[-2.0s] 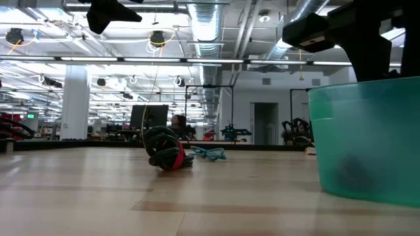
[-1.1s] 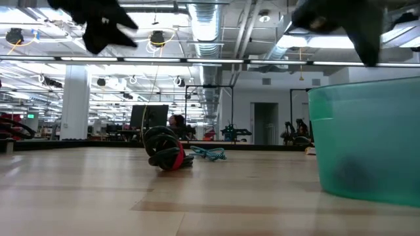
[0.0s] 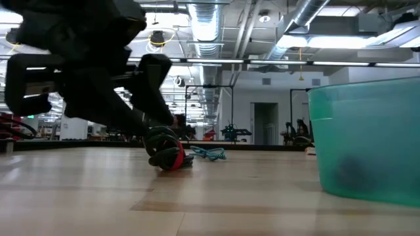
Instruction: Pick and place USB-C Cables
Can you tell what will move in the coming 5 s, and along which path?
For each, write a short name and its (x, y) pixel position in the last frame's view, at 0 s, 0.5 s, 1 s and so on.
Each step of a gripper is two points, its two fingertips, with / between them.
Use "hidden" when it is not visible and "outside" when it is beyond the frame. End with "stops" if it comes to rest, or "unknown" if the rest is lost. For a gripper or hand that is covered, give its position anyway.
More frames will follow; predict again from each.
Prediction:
black coiled cable with red strap: (167, 149) (167, 149) (167, 149) (158, 155) (147, 149) (138, 107) (122, 53) (151, 18) (163, 24) (149, 31) (150, 23)
robot's left gripper: (172, 122)/(149, 132) (176, 117)/(145, 123) (181, 116)/(147, 124) (181, 159)/(146, 167) (158, 168)/(155, 169) (149, 112)/(147, 112) (137, 51)/(136, 51) (167, 14)/(167, 14) (172, 15)/(172, 13) (159, 25)/(159, 23) (159, 20)/(158, 18)
robot's right gripper: outside outside outside outside outside outside outside outside/(292, 7) (250, 26)/(246, 36) (203, 36)/(205, 47) (167, 30)/(172, 45)

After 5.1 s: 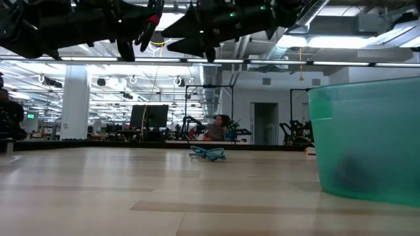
black coiled cable with red strap: (150, 22) (156, 20) (173, 23) (173, 23) (171, 21) (172, 18) (174, 13) (170, 7) (166, 4) stops
robot's left gripper: (159, 16)/(158, 14) (164, 15)/(163, 13) (184, 14)/(184, 12) (182, 13)/(182, 12) (182, 12)/(181, 11) (183, 12)/(182, 10) (185, 6)/(184, 4) outside outside outside outside
robot's right gripper: (163, 31)/(169, 46) (160, 24)/(165, 41) (157, 14)/(163, 33) (158, 22)/(164, 40) (158, 23)/(163, 40) (160, 31)/(165, 43) (167, 56)/(168, 57) (187, 45)/(192, 56) (175, 12)/(185, 31) (170, 0)/(180, 21) outside/(179, 20)

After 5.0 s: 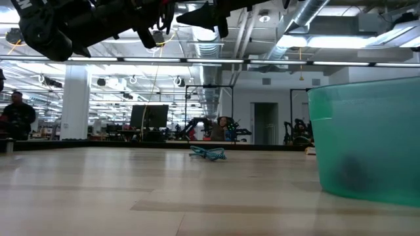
black coiled cable with red strap: (166, 5) (169, 1) (173, 2) (175, 7) (206, 17) (275, 21) (336, 59) (369, 95) (383, 126) hidden hidden
robot's left gripper: outside outside outside outside (190, 17)/(187, 4) (187, 50)/(181, 27) (187, 56)/(183, 34) (185, 71)/(184, 51) (184, 77)/(184, 58) (179, 87)/(180, 69) (191, 80)/(189, 70)
robot's right gripper: outside/(179, 20) outside/(179, 20) (172, 4)/(180, 22) (176, 17)/(177, 18) (204, 29)/(205, 30) (288, 34)/(288, 35) (383, 85)/(379, 85) (411, 116)/(403, 115) outside outside/(418, 124) outside/(373, 66)

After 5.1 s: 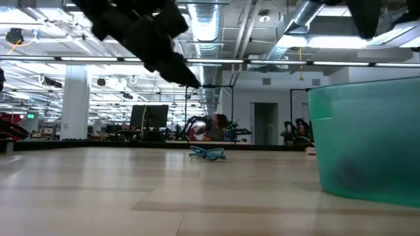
teal braided cable: (209, 153) (205, 153) (200, 140) (187, 73) (168, 27) (140, 13) (158, 16) (168, 19) (169, 20) (177, 26) (223, 27)
robot's left gripper: (198, 85)/(193, 79) (213, 138)/(203, 139) (200, 158)/(197, 158) (200, 123)/(200, 123) (167, 3)/(167, 3) (157, 0)/outside (173, 3)/(173, 3) (182, 8)/(182, 7) (182, 11)/(182, 10) (183, 17)/(183, 15) (181, 35)/(175, 13)
robot's right gripper: outside/(372, 46) outside outside outside outside outside outside/(235, 12) outside/(187, 1) outside outside/(180, 0) (210, 6)/(210, 6)

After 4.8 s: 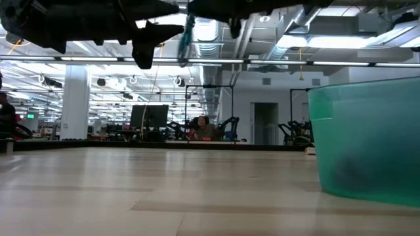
teal braided cable: (188, 31) (277, 21) (358, 47) (362, 63) (367, 79) (371, 92) (372, 97) (377, 118) hidden hidden hidden
robot's left gripper: (183, 28)/(180, 13) (175, 60)/(170, 39) (175, 62)/(171, 41) (176, 64)/(173, 44) (176, 66)/(174, 47) (176, 67)/(174, 47) (176, 68)/(174, 48) (175, 69)/(173, 49) (175, 69)/(173, 49) (182, 37)/(178, 12) outside
robot's right gripper: (189, 9)/(189, 9) (261, 3)/(260, 3) (322, 17)/(321, 17) (337, 55)/(336, 55) (356, 88)/(355, 87) (373, 105)/(369, 105) (366, 108)/(355, 106) (374, 139)/(362, 136) (376, 146)/(350, 140) (356, 47)/(329, 53) outside

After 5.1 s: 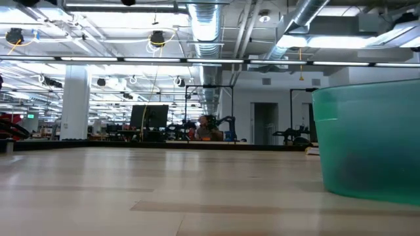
robot's left gripper: outside outside outside (125, 34)/(112, 14) (120, 46)/(106, 26) (107, 65)/(88, 50) (116, 59)/(106, 47) (107, 57)/(92, 45) (106, 54)/(90, 42) (108, 61)/(96, 47) (108, 61)/(96, 47)
robot's right gripper: outside outside outside outside outside/(359, 10) (373, 6)/(358, 18) (373, 7)/(358, 19) (370, 35)/(355, 42) (345, 60)/(335, 64) (332, 67)/(325, 71) (332, 66)/(325, 71)

